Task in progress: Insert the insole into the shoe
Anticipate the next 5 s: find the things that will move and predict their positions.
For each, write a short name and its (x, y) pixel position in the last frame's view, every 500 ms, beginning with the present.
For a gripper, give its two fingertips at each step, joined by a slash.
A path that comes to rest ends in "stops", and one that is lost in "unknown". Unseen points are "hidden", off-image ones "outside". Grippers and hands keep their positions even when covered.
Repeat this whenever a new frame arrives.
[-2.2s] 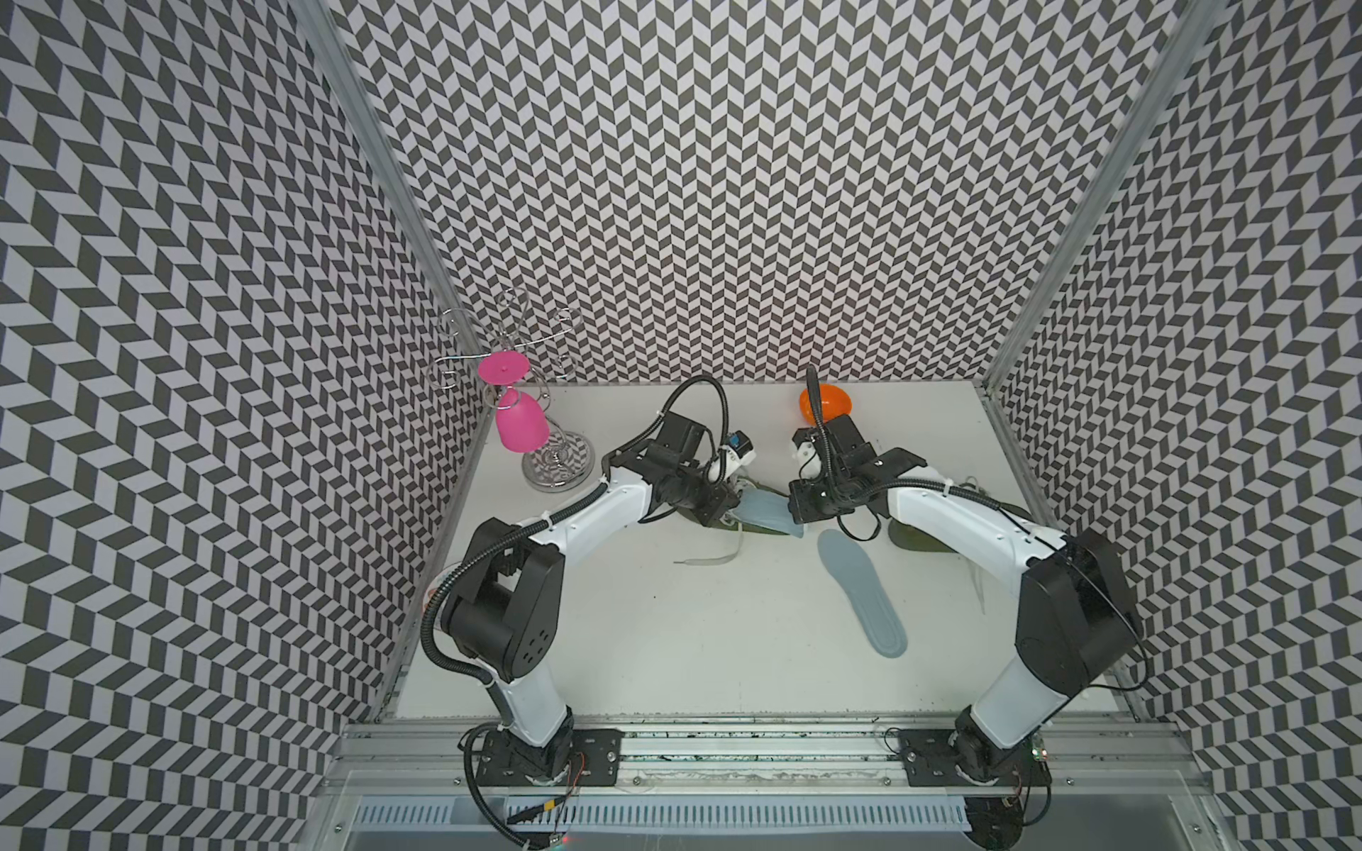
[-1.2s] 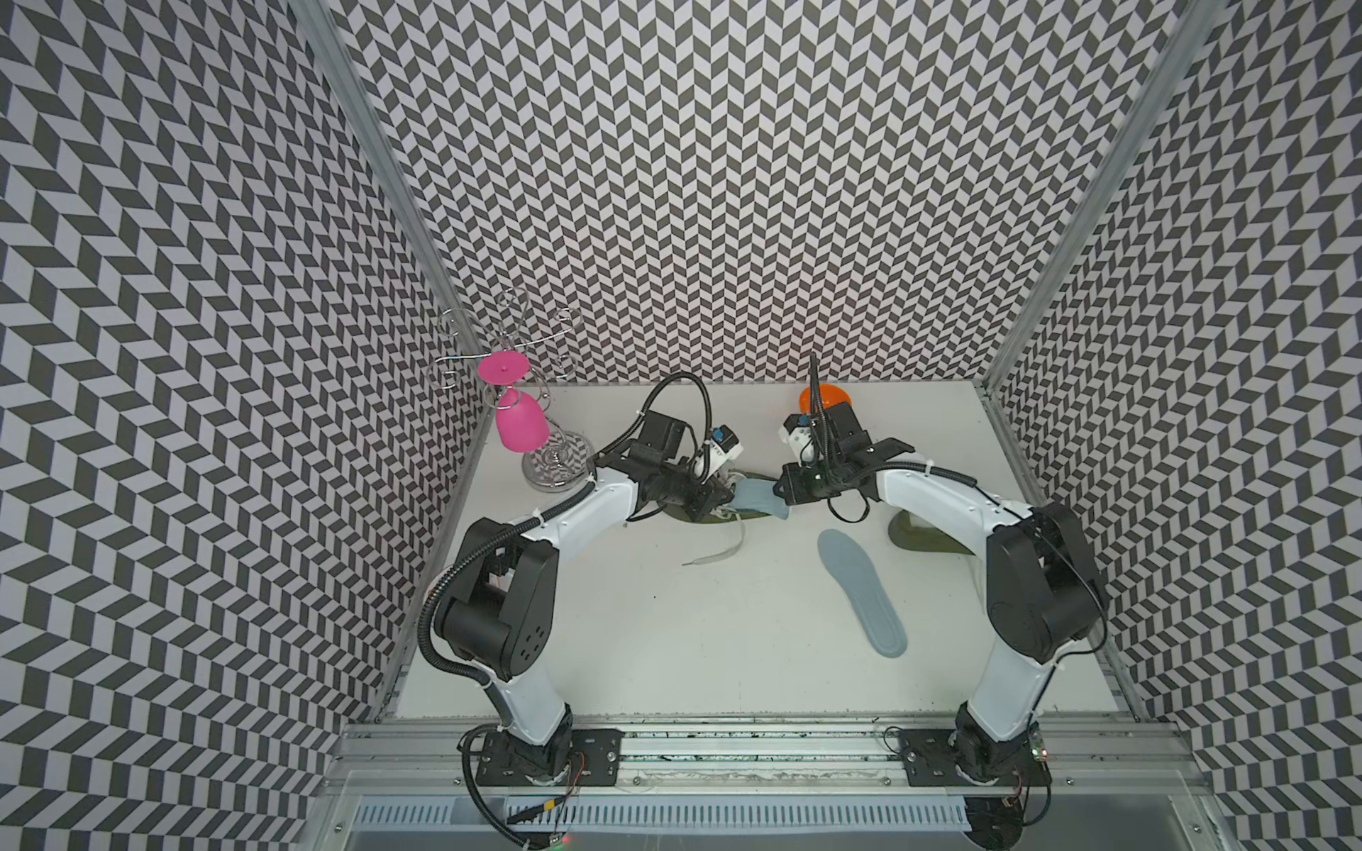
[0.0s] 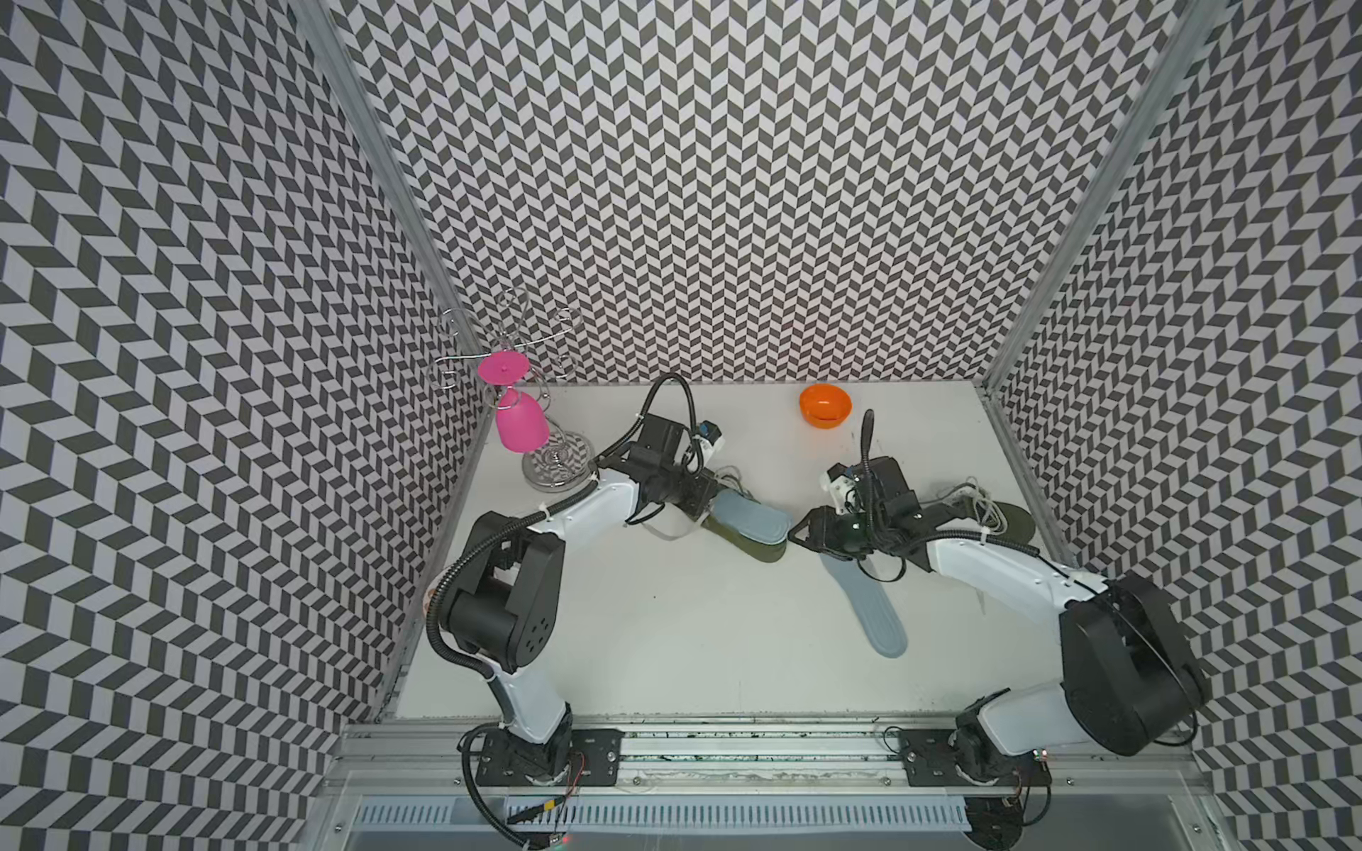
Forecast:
robot's right gripper: (787, 537)/(803, 542) (775, 530)/(784, 535) (773, 534)/(775, 535) (754, 519)/(755, 520) (765, 528)/(767, 529) (756, 517)/(758, 518) (772, 519)/(775, 520) (765, 518)/(783, 521) (772, 506)/(796, 507) (783, 505)/(788, 505) (777, 513)/(778, 513)

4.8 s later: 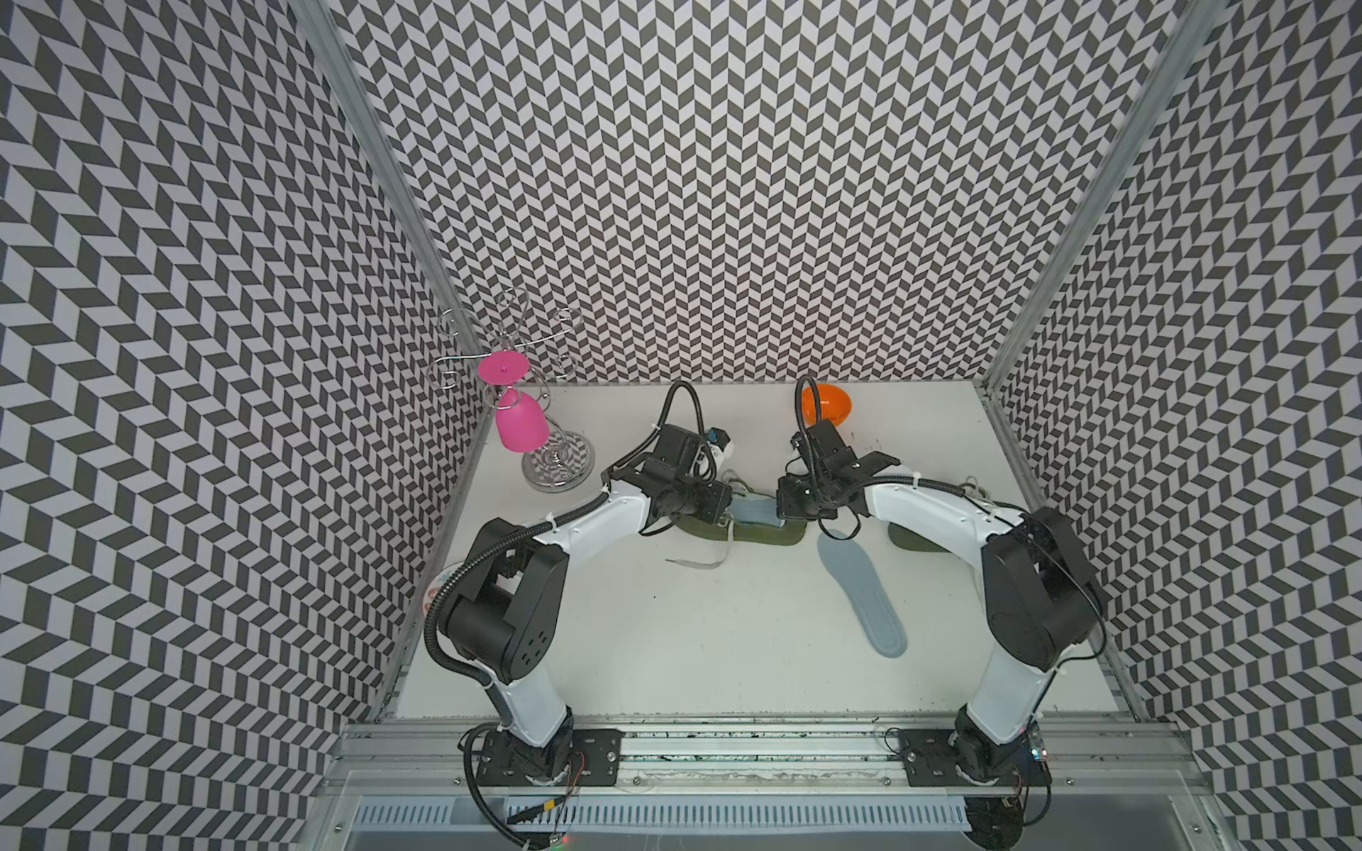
olive green shoe: (736, 519) (736, 519) (741, 518) (743, 515) (749, 519) (747, 519) (741, 513) (723, 474) (715, 438) stops
light blue insole: (743, 511) (741, 511) (745, 510) (747, 508) (753, 511) (751, 511) (745, 506) (726, 472) (717, 436) (717, 434) hidden
robot's left gripper: (730, 500)/(731, 501) (730, 500)/(732, 501) (736, 500)/(738, 501) (731, 498)/(732, 499) (738, 502)/(739, 503) (735, 500)/(736, 501) (721, 488)/(722, 489) (711, 450)/(713, 450) (700, 411)/(703, 416) (692, 380)/(717, 405) (720, 403)/(753, 413)
robot's right gripper: (778, 509)/(779, 509) (782, 513)/(784, 513) (777, 524)/(796, 523) (773, 492)/(798, 491) (789, 511)/(814, 509) (795, 516)/(820, 513) (792, 524)/(812, 522) (731, 544)/(744, 549) (751, 513)/(765, 518) (766, 512)/(784, 517) (864, 476)/(886, 486)

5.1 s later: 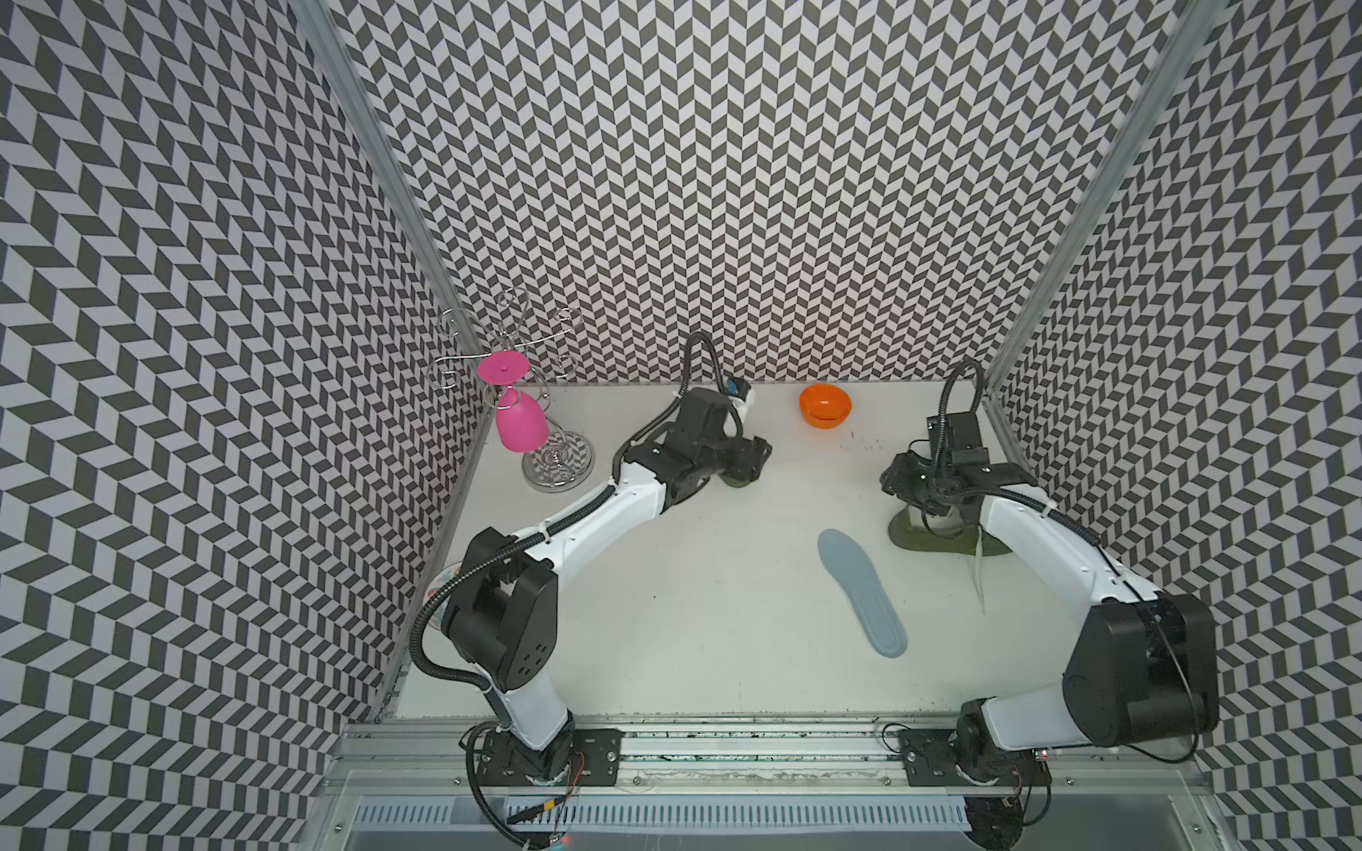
olive green shoe: (962, 525) (933, 507) (905, 488) (833, 464) (788, 499) (792, 541) (792, 543) (793, 543) (794, 543) (786, 547) (770, 555)
orange bowl: (826, 404) (826, 404) (826, 404) (810, 400) (792, 400) stops
robot's left gripper: (736, 437)/(768, 448) (752, 462)/(784, 474) (745, 453)/(778, 465) (725, 450)/(759, 459) (688, 435)/(722, 441) (691, 441)/(725, 447) (716, 504)/(752, 510) (744, 544)/(782, 548) (748, 544)/(775, 545) (748, 547)/(755, 547) (732, 567)/(746, 568)
robot's right gripper: (883, 477)/(908, 490) (911, 493)/(936, 509) (914, 498)/(918, 501) (817, 467)/(818, 467) (788, 516)/(789, 516) (775, 572)/(783, 572) (779, 514)/(803, 513) (809, 545)/(838, 544) (817, 541)/(836, 540) (821, 543)/(825, 543) (788, 554)/(791, 554)

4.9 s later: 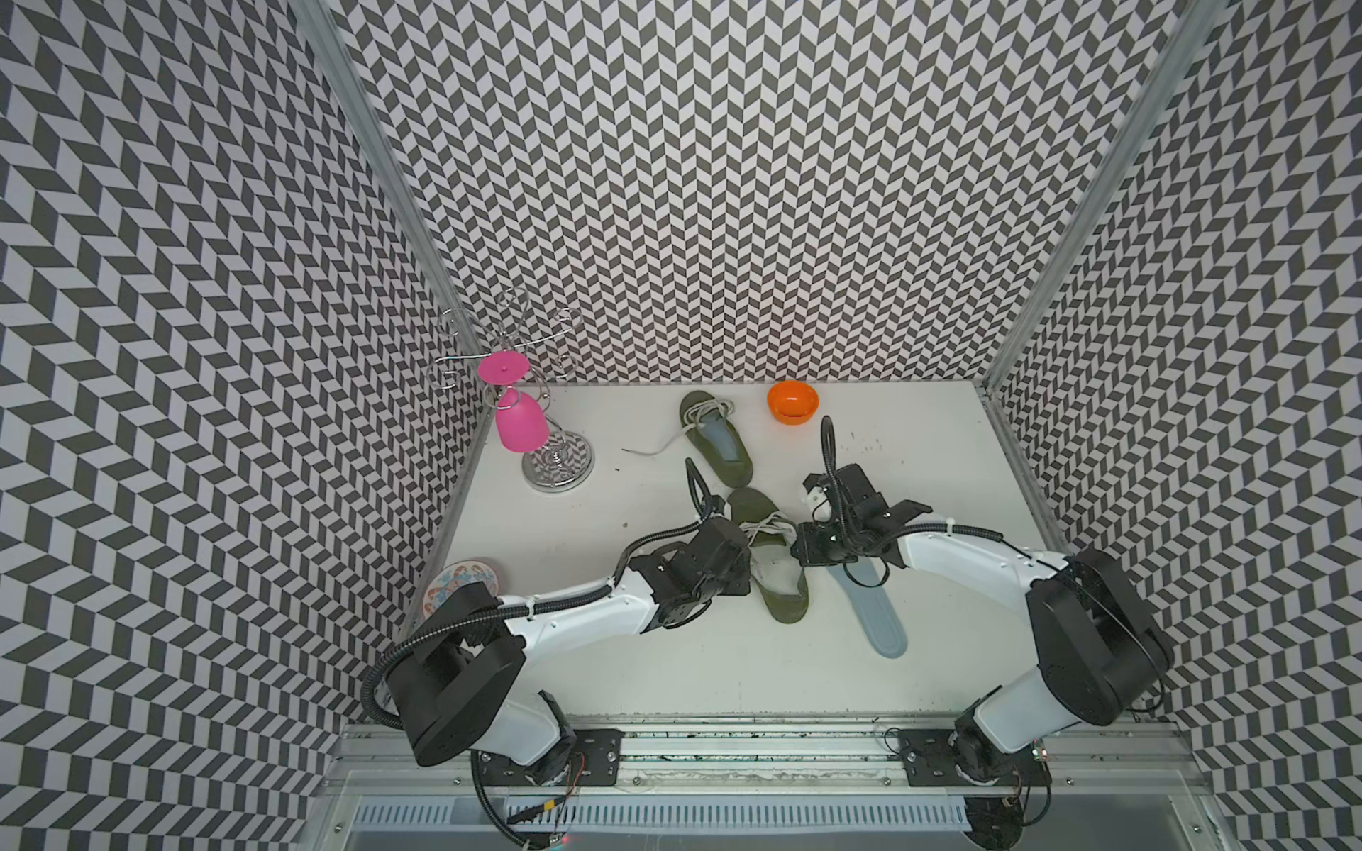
olive green shoe: (770, 555) (770, 555) (770, 555) (770, 555) (773, 553) (758, 545) (746, 547) (745, 547) (749, 553) (734, 554) (732, 557)
robot's left gripper: (736, 562)/(741, 562) (717, 537)/(756, 543) (743, 511)/(775, 549) (748, 510)/(765, 553) (761, 513)/(768, 527) (755, 514)/(757, 516) (736, 518)/(737, 519) (732, 524)/(734, 524) (730, 537)/(731, 537) (721, 535)/(723, 536) (716, 539)/(718, 539)
robot's right gripper: (792, 552)/(794, 552) (784, 546)/(795, 546) (799, 537)/(818, 538) (808, 541)/(829, 544) (808, 552)/(831, 555) (788, 566)/(815, 568) (753, 545)/(784, 545) (784, 552)/(817, 550) (803, 550)/(831, 552) (764, 533)/(794, 532) (768, 555)/(800, 550)

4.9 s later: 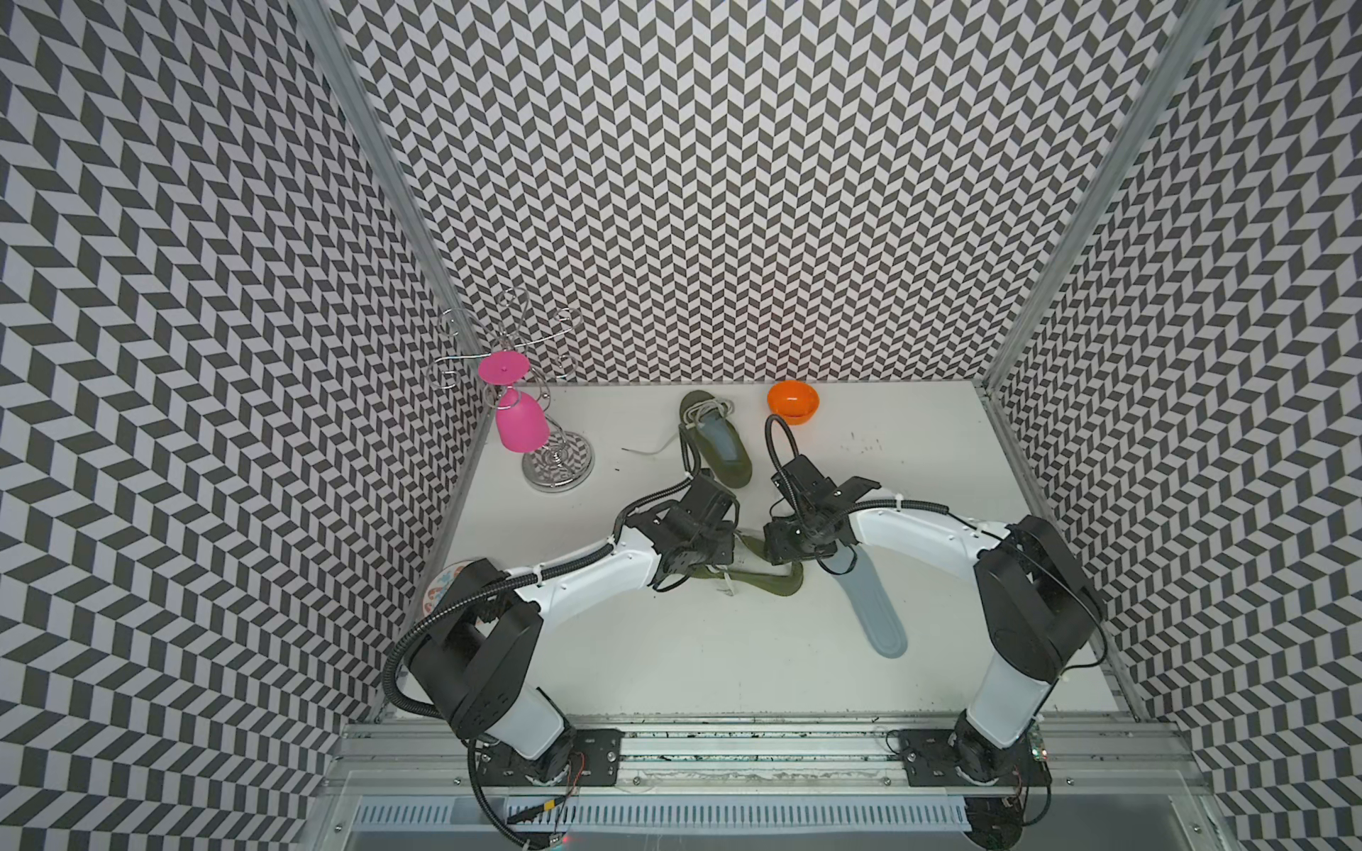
robot's left gripper: (716, 539)/(718, 539) (717, 538)/(719, 539) (717, 535)/(719, 535) (719, 541)/(721, 541) (717, 544)/(719, 544) (716, 543)/(718, 543) (708, 540)/(725, 541) (698, 506)/(725, 506) (689, 485)/(717, 485) stops
robot's right gripper: (766, 555)/(797, 551) (765, 549)/(801, 544) (770, 572)/(805, 565) (800, 560)/(829, 556) (798, 568)/(824, 565) (783, 553)/(812, 550) (841, 552)/(873, 556) (867, 582)/(887, 586) (869, 577)/(874, 578) stops

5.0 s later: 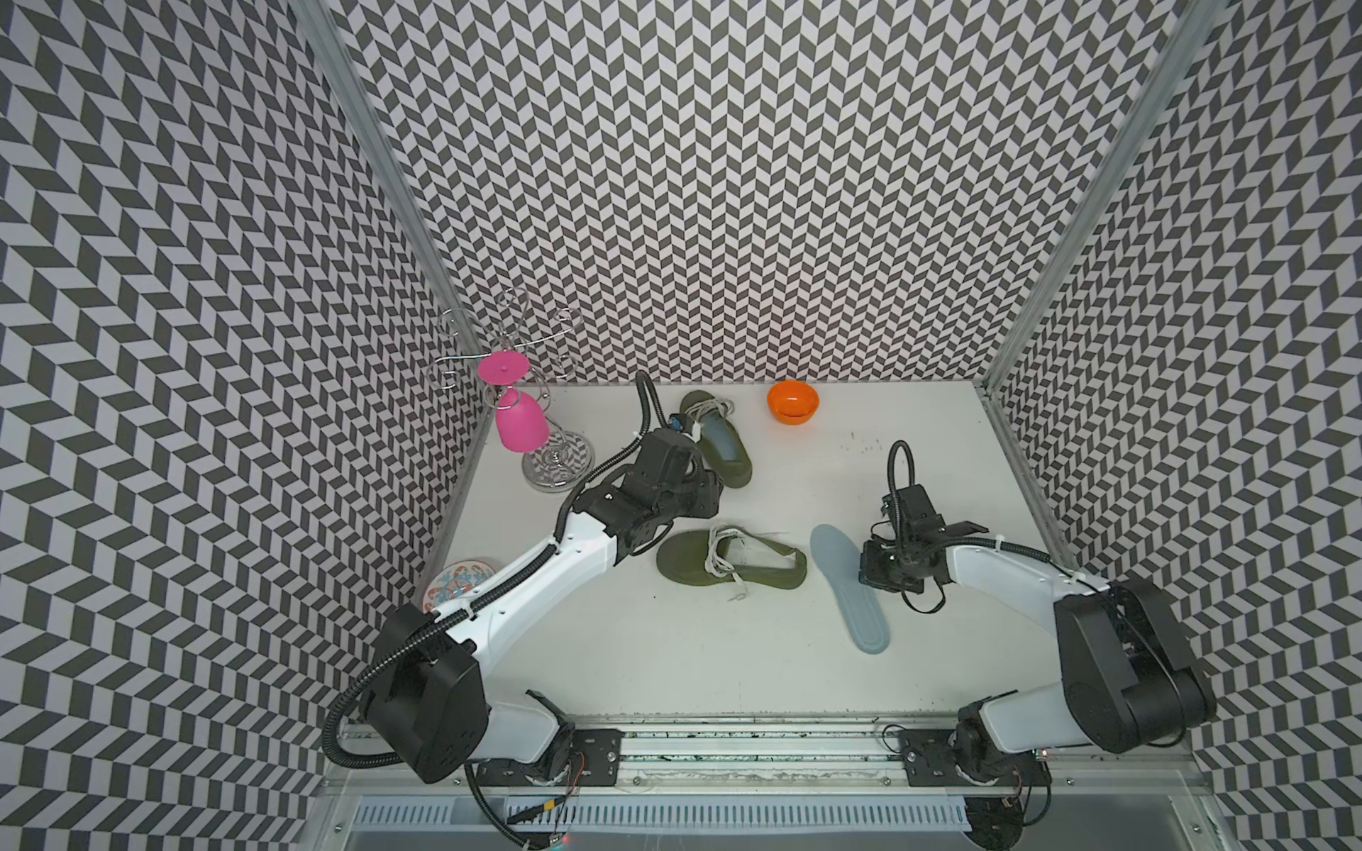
light blue insole: (849, 585) (836, 536) (819, 537) (801, 538) (798, 537) (796, 538) (796, 535) (794, 533) (791, 528) stops
robot's left gripper: (693, 482)/(721, 483) (747, 463)/(788, 489) (747, 476)/(771, 502) (751, 478)/(771, 503) (759, 492)/(766, 502) (761, 493)/(766, 501) (763, 498)/(764, 500) (767, 504)/(767, 505) (767, 496)/(768, 498) stops
robot's right gripper: (863, 577)/(864, 578) (851, 526)/(853, 526) (821, 515)/(822, 515) (809, 519)/(811, 519) (807, 521)/(808, 521) (806, 522)/(807, 521) (806, 522)/(807, 521) (779, 521)/(809, 504) (770, 534)/(796, 514) (772, 548)/(804, 524) (772, 534)/(809, 506)

